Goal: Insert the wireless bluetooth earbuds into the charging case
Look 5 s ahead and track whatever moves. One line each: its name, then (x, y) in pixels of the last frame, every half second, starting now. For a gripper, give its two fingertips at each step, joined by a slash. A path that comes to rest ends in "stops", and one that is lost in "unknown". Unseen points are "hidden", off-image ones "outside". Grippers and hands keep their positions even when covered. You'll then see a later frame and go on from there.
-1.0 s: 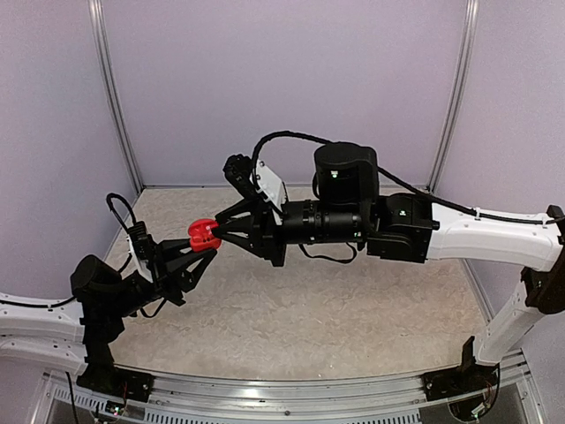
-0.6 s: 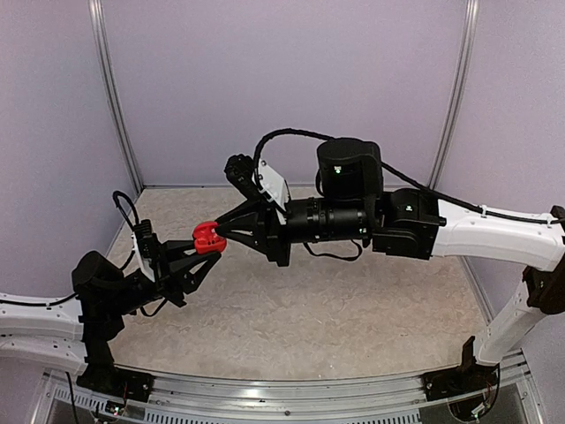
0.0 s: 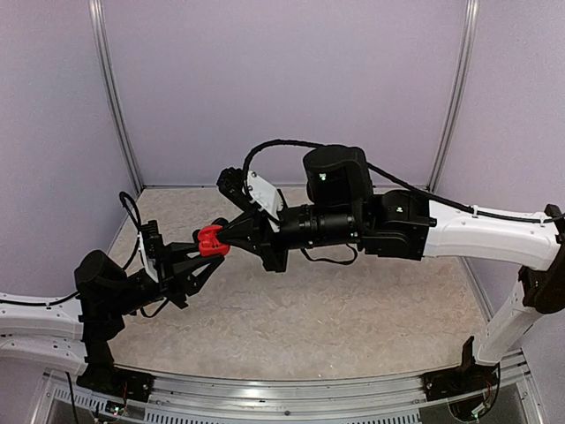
red charging case: (213, 240) (214, 237) (219, 233) (231, 237) (231, 235) (231, 234) (232, 235) (233, 237) (233, 230) (229, 220) (231, 219)
red earbud: (216, 237) (220, 236) (226, 234) (238, 237) (238, 235) (238, 232) hidden hidden hidden hidden hidden
robot's left gripper: (218, 246)/(221, 255) (219, 243)/(222, 252) (224, 240)/(226, 248) (236, 244)/(237, 252) (239, 241)/(240, 248) (237, 237)/(238, 242) (235, 237)/(236, 240) (239, 241)/(240, 243) (242, 241)/(243, 243) (214, 214)/(218, 213) (226, 221)/(231, 219)
robot's right gripper: (219, 238)/(219, 238) (225, 244)/(231, 220) (250, 235)/(259, 183) (239, 268)/(240, 218) (240, 267)/(238, 225) (236, 259)/(237, 221) (234, 259)/(236, 223) (238, 260)/(241, 225) (241, 257)/(245, 225) (260, 278)/(270, 225) (282, 258)/(302, 210)

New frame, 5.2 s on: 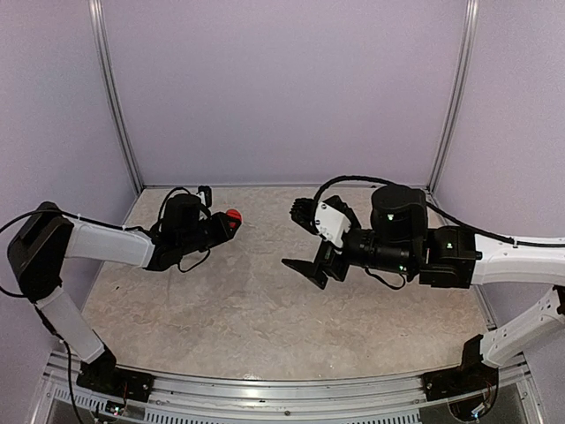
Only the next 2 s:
red charging case: (232, 219) (239, 230) hidden (242, 245) (242, 245)
robot's left gripper: (232, 225)/(238, 222) (241, 245)/(246, 242) (232, 247)/(252, 239) (214, 205)/(243, 194) (175, 206)/(206, 197)
robot's right gripper: (284, 260)/(305, 213) (287, 263)/(307, 216) (289, 260)/(310, 215) (306, 233)/(329, 199) (338, 236)/(363, 220)

